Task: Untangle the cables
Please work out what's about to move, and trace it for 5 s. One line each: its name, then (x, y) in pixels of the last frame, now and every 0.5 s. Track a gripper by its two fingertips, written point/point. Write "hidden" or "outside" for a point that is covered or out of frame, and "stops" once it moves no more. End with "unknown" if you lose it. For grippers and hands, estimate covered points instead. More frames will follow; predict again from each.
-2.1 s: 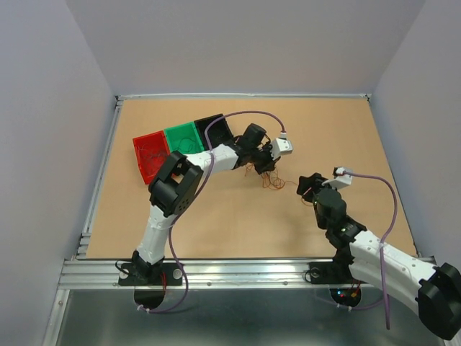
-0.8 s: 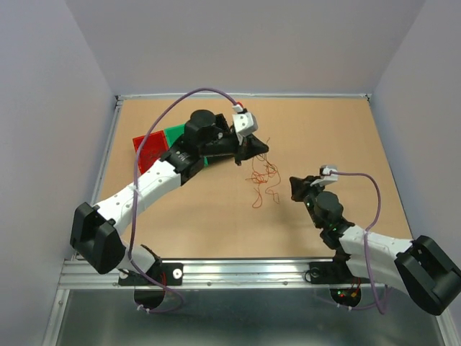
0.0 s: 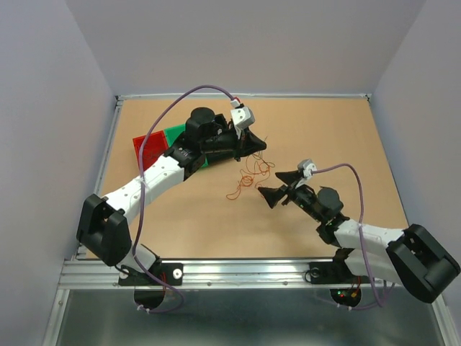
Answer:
orange cable: (249, 179) (248, 182) (269, 178) (294, 177) (303, 187) (300, 188) (293, 189) (275, 193) (265, 196) stops
thin brown cable: (261, 160) (260, 157) (251, 141) (234, 125) (222, 126) (218, 135) (217, 138) hidden hidden hidden hidden
robot's left gripper: (267, 146)/(267, 146) (268, 148)/(268, 148) (243, 118)/(243, 118) (230, 117)/(230, 117) (219, 114)/(219, 114) (217, 131)/(219, 132) (214, 111)/(226, 117) (259, 151)/(266, 168) (262, 148)/(267, 166) (266, 154)/(269, 173) (272, 167)/(273, 182)
robot's right gripper: (258, 186)/(273, 173) (249, 167)/(255, 161) (274, 184)/(274, 184) (310, 166)/(310, 166) (307, 176)/(307, 176) (306, 178)/(306, 178) (292, 188)/(292, 188) (272, 178)/(272, 178) (267, 184)/(267, 184) (266, 186)/(266, 186) (265, 187)/(265, 187)

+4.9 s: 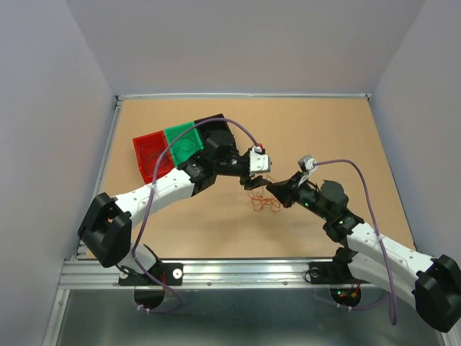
orange cable: (264, 198) (264, 199) (263, 199) (263, 200) (264, 200) (276, 138) (247, 133) (239, 145) (242, 160) (291, 210) (289, 215)
robot's left gripper: (272, 164)/(272, 183) (272, 177)/(272, 177) (271, 170)/(271, 185) (274, 179)/(274, 185) (274, 183)/(274, 183) (279, 114)/(279, 114) (187, 51)/(187, 51) (114, 85)/(114, 85) (101, 95)/(101, 95) (72, 84)/(72, 84) (148, 101)/(148, 101)
robot's right gripper: (265, 187)/(265, 187) (264, 188)/(264, 188) (264, 189)/(264, 189) (263, 191)/(263, 191) (262, 191)/(264, 189) (263, 190)/(269, 186) (282, 184)/(282, 184) (301, 176)/(301, 176) (311, 181)/(311, 181) (320, 181)/(320, 181) (283, 167)/(293, 167)

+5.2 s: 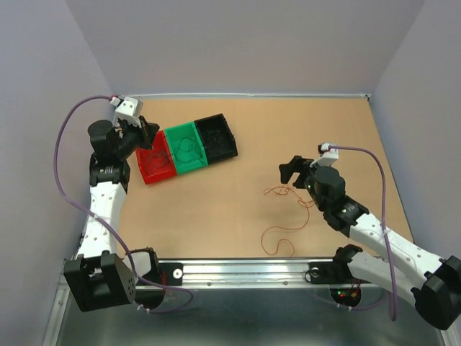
thin brown cable: (217, 138) (217, 138) hidden (222, 137) (224, 136) (227, 145) hidden hidden (231, 151) stops
thin dark cable: (187, 149) (187, 149) (187, 149) hidden hidden hidden hidden (205, 155) (210, 128) (219, 121) (227, 130)
thin grey-black cable: (154, 157) (154, 157) (154, 157) (159, 157) (164, 157) (175, 181) (178, 189) stops
red bin: (154, 157) (154, 157) (154, 157) (158, 157) (163, 156) (174, 181) (178, 188) stops
green bin: (185, 148) (185, 148) (185, 148) (189, 147) (194, 147) (201, 164) (204, 169) stops
black bin: (215, 138) (215, 138) (215, 138) (219, 138) (223, 137) (227, 146) (229, 150) stops
robot's left gripper: (158, 125)/(158, 125) (142, 120)/(157, 123) (138, 121)/(155, 124) (139, 122)/(156, 125) (141, 122)/(158, 125) (143, 122)/(160, 126) (144, 123)/(161, 127) stops
robot's right gripper: (280, 165)/(300, 166) (217, 158)/(233, 149) (187, 152)/(198, 140) (183, 153)/(192, 142) (185, 157)/(198, 144) (197, 178)/(207, 171) (203, 179)/(207, 176) (205, 161)/(205, 161) (216, 126)/(216, 126) (226, 112)/(226, 112) (231, 142)/(231, 142)

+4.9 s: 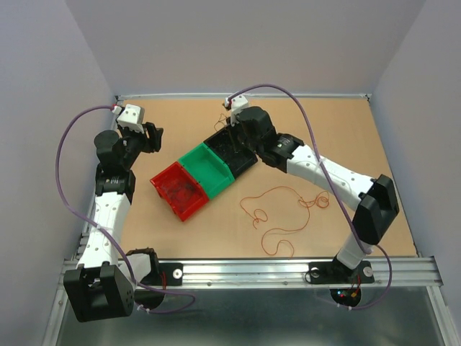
orange cable: (282, 216) (282, 216) (282, 216) (282, 216) (283, 215) (278, 211) (264, 201) (249, 184) (241, 148) (234, 131) (211, 128)
thin dark cable: (224, 125) (237, 146) stops
robot's left gripper: (147, 124)/(162, 128) (148, 125)/(163, 129) (149, 126)/(164, 130) (160, 129)/(176, 135) (186, 137)/(200, 146) (184, 138)/(198, 147) (204, 146)/(215, 160) (216, 136)/(226, 156) (244, 137)/(250, 158) (248, 138)/(248, 138) (222, 110)/(222, 110)
robot's right gripper: (231, 133)/(231, 133) (238, 154)/(238, 154) (231, 153)/(234, 151) (240, 139)/(262, 133) (292, 189)/(315, 194) (275, 191)/(275, 191) (270, 148)/(270, 148) (251, 117)/(251, 117) (232, 80)/(232, 80) (234, 57)/(234, 57) (230, 75)/(230, 75)

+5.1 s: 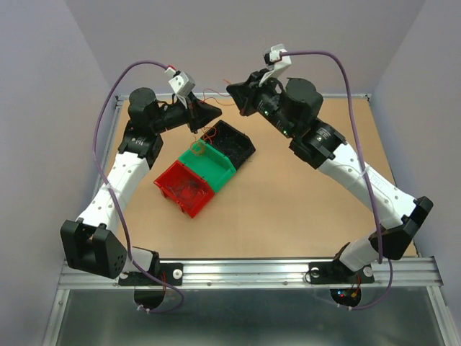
orange cable: (206, 128) (215, 144) (211, 162) (207, 164) (206, 163) (208, 164) (209, 163) (209, 161) (207, 159) (212, 161) (214, 162)
robot's left gripper: (221, 111)/(221, 111) (216, 123)/(216, 123) (207, 154)/(207, 154) (194, 155)/(199, 162) (199, 153)/(199, 153) (217, 157)/(217, 157) (210, 150)/(214, 154) (200, 140)/(213, 153) (189, 134)/(202, 144) (210, 156)/(211, 157) (196, 132)/(208, 142)
robot's right gripper: (226, 86)/(226, 86) (219, 130)/(219, 130) (214, 158)/(214, 158) (213, 165)/(213, 165) (215, 164)/(215, 164) (219, 166)/(223, 165) (229, 162)/(237, 160) (242, 165)/(256, 161) (250, 166)/(265, 162) (253, 169)/(267, 166) (258, 166)/(274, 162)

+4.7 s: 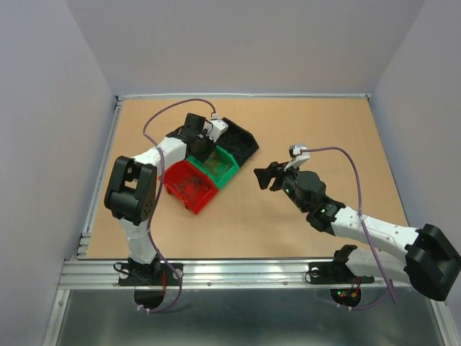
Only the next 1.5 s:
robot's left gripper: (204, 153)/(209, 157) (184, 136)/(203, 150) (146, 156)/(172, 165) (143, 158)/(170, 168)
robot's right gripper: (255, 168)/(268, 165) (265, 169)/(286, 164) (295, 183)/(314, 182) (293, 190)/(311, 190)

